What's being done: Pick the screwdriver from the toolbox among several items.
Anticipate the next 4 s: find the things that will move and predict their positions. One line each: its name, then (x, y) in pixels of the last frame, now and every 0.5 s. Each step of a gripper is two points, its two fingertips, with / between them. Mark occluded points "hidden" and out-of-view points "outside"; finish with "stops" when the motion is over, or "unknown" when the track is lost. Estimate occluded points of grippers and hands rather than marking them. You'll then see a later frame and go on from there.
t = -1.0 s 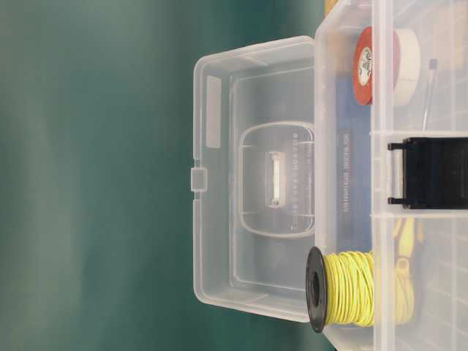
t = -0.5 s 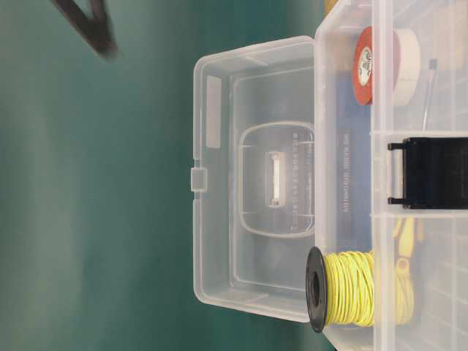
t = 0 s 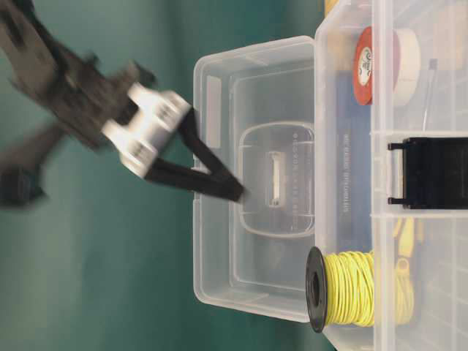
yellow and black screwdriver: (415, 187) (415, 187) (411, 186) (286, 165) (306, 194) hidden hidden hidden hidden
black robot gripper: (240, 200)/(244, 194) (405, 221)/(401, 213) (417, 213)/(412, 207) (291, 198)/(292, 190) (314, 244)/(316, 232) outside outside outside outside

